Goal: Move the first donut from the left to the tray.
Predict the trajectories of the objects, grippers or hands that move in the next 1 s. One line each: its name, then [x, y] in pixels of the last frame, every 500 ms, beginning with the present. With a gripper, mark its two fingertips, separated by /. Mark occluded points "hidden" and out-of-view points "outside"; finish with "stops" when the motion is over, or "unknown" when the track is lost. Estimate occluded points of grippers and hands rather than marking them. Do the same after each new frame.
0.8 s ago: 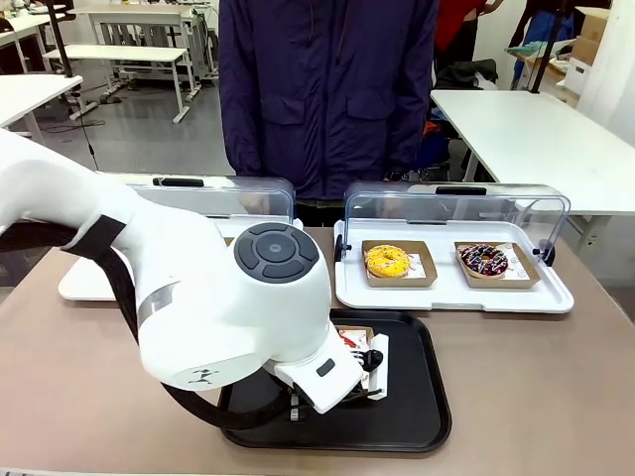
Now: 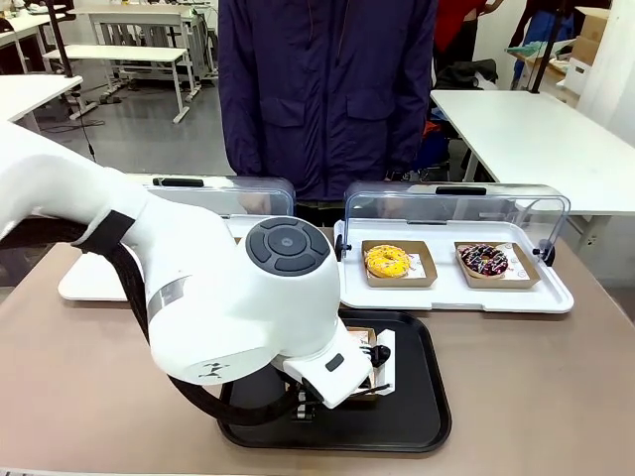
robot's left gripper: [307, 420]/[311, 370] [310, 397]/[313, 337] [306, 397]/[309, 334]

